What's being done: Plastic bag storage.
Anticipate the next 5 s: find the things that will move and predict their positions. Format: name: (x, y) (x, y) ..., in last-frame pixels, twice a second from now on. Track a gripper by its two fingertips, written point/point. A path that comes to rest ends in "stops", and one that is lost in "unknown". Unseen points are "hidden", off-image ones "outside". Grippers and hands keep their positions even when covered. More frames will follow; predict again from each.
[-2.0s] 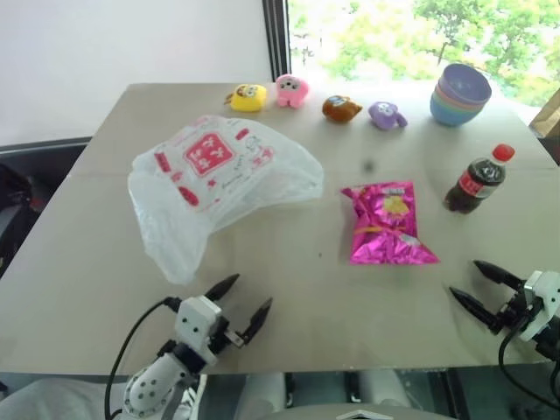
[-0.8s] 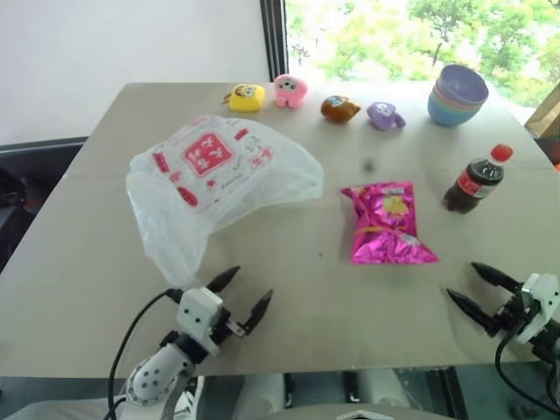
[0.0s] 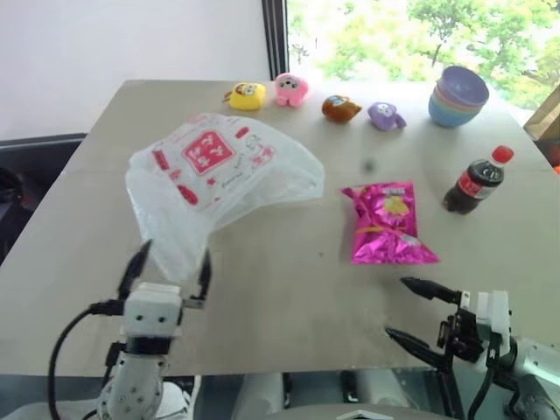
white plastic bag with red print: (213, 182) (213, 181) (213, 180) (213, 179) (217, 174) (223, 170) (228, 167) (240, 167) (244, 174) (242, 174) (248, 178)
pink snack packet: (387, 224) (387, 224) (387, 224) (387, 224) (387, 224) (386, 220) (376, 208) (346, 203) (325, 207) (326, 216) (290, 220)
left gripper: (151, 239)/(207, 248) (152, 243)/(195, 248) (165, 249)/(192, 250) (178, 255)/(190, 252) (185, 237)/(196, 232) (196, 213)/(209, 206) (205, 211)/(219, 202) (220, 209)/(235, 201) (220, 209)/(230, 201) (216, 196)/(224, 188) (238, 213)/(247, 207)
right gripper: (384, 329)/(400, 279) (383, 320)/(398, 272) (383, 318)/(398, 271) (383, 316)/(398, 270) (383, 266)/(406, 222) (390, 264)/(408, 227) (388, 242)/(393, 223) (372, 231)/(374, 218) (348, 225)/(344, 218) (350, 231)/(346, 226) (315, 229)/(311, 224)

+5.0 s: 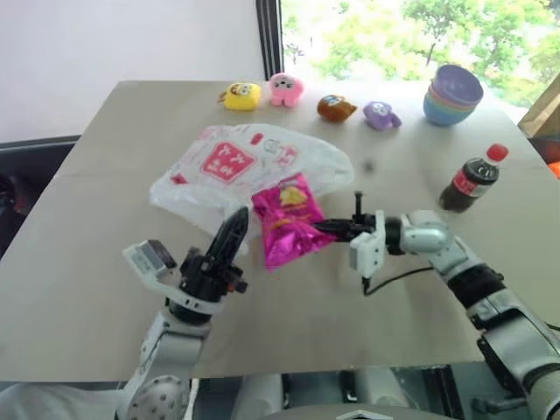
white plastic bag with red print: (248, 178) (262, 186) (334, 168) (348, 171) (349, 172) (348, 173) (348, 172) (349, 170) (350, 168) (355, 164) (359, 161)
pink snack packet: (290, 220) (270, 179) (355, 158) (354, 172) (355, 174) (354, 174) (356, 173) (358, 172) (361, 171) (363, 161) (363, 150)
cola bottle: (476, 182) (476, 182) (476, 182) (476, 182) (476, 182) (476, 182) (451, 191) (409, 206) (367, 222) (339, 183) hidden
left gripper: (238, 213)/(247, 207) (285, 262)/(293, 255) (270, 220)/(277, 214) (270, 198)/(277, 192) (271, 198)/(278, 192) (272, 201)/(280, 195) (275, 201)/(283, 195) (279, 200)/(286, 194) (282, 199)/(290, 193) (285, 198)/(293, 192) (291, 196)/(298, 190)
right gripper: (315, 229)/(311, 224) (285, 186)/(286, 179) (365, 179)/(369, 173) (324, 218)/(348, 182) (381, 203)/(409, 181) (447, 171)/(480, 167) (437, 175)/(463, 170) (402, 194)/(417, 183) (367, 212)/(371, 196) (346, 174)/(349, 159) (364, 218)/(361, 207)

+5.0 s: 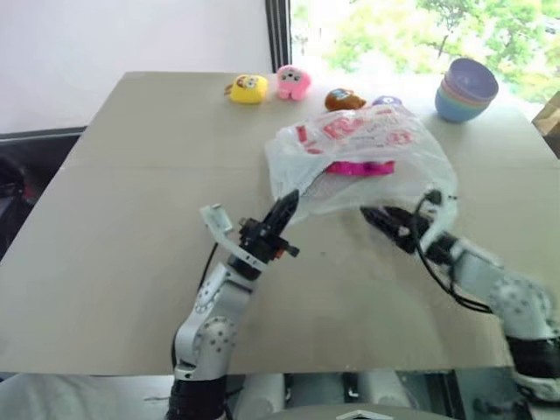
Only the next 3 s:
white plastic bag with red print: (359, 161) (359, 161) (358, 161) (350, 133) (343, 75) (342, 136) (345, 210)
pink snack packet: (363, 150) (363, 151) (365, 152) (359, 141) (343, 118) (338, 159) (344, 185)
cola bottle: hidden hidden (331, 170) (326, 154) (339, 135) (331, 165) hidden
left gripper: (291, 196)/(298, 190) (293, 198)/(301, 192) (286, 198)/(293, 192) (246, 118)/(255, 112) (205, 13)/(216, 12) (214, 99)/(226, 93) (219, 261)/(248, 272)
right gripper: (364, 218)/(361, 207) (432, 196)/(473, 186) (431, 187)/(441, 190) (444, 122)/(446, 116) (471, 18)/(477, 17) (460, 122)/(465, 114) (447, 281)/(464, 265)

